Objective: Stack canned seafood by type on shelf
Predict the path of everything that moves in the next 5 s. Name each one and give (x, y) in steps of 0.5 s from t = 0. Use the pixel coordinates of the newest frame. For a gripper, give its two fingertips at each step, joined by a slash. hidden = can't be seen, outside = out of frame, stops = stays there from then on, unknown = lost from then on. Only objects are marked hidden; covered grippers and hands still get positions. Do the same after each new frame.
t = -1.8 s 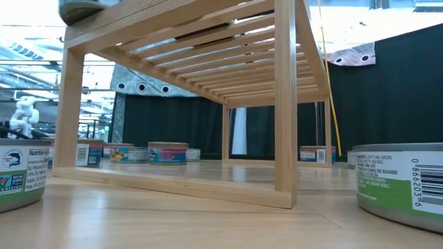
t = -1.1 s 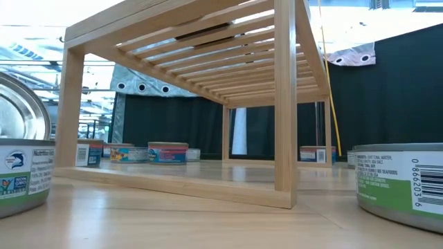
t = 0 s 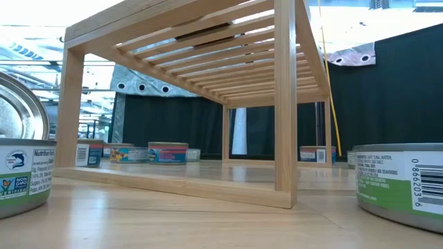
silver can with teal label: (12, 124) (12, 124) (38, 131) (34, 131) (31, 130) (30, 128) hidden hidden hidden hidden hidden

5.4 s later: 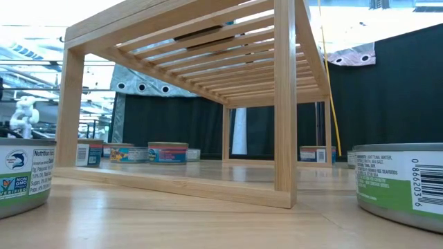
blue and pink salmon can: (80, 153) (80, 153) (80, 153) (80, 153) (80, 153) (80, 153) (80, 153) (80, 153) (78, 151) (56, 146) (21, 140)
left gripper: outside outside outside outside (67, 98)/(89, 99) (61, 111)/(82, 112) (55, 125)/(75, 124) (51, 134)/(70, 133) (47, 140)/(66, 138) (38, 141)/(48, 139) (26, 132)/(20, 134)

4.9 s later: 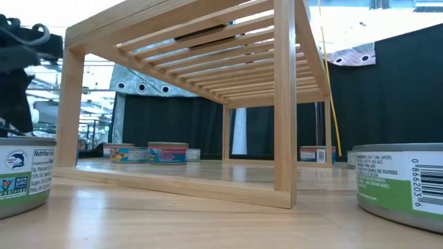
left gripper: (28, 132)/(21, 135) (18, 131)/(15, 131) (8, 129)/(10, 127) (1, 125)/(9, 121) (4, 109)/(23, 105) (8, 93)/(38, 89) (6, 88)/(46, 83) (1, 104)/(44, 97) (3, 124)/(44, 115) (4, 129)/(39, 121) (4, 135)/(34, 127)

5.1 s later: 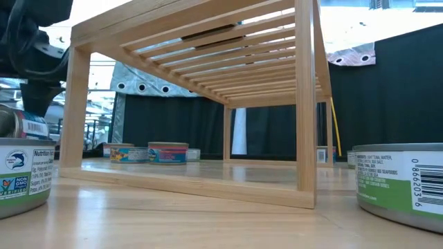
right gripper: outside outside outside outside outside outside outside outside outside (392, 45)/(408, 37) (397, 108)/(416, 102)

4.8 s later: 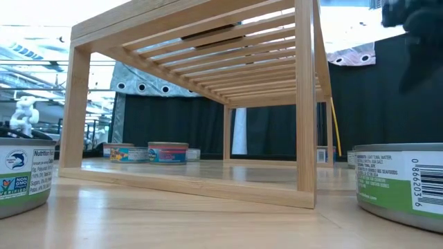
green and white tuna can: (364, 160) (364, 160) (367, 157) (370, 155) (372, 152) (383, 150) (394, 147) (402, 145) (402, 145) (406, 145) (410, 146)
right gripper: (401, 93)/(419, 84) (390, 132)/(411, 129) (384, 140)/(405, 138) (378, 148)/(398, 147) (372, 156)/(392, 156) (382, 141)/(403, 140) (391, 126)/(414, 123) (395, 117)/(423, 113) (385, 130)/(424, 128) (389, 143)/(426, 142) (394, 151)/(426, 151)

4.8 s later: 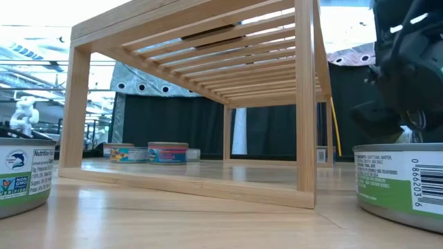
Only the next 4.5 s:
right gripper: (392, 148)/(426, 147) (398, 156)/(426, 156) (400, 158)/(428, 158) (389, 147)/(426, 145) (379, 130)/(415, 127) (381, 134)/(418, 130) (382, 138)/(422, 132) (388, 142)/(423, 136) (394, 145)/(423, 140) (399, 147)/(425, 144)

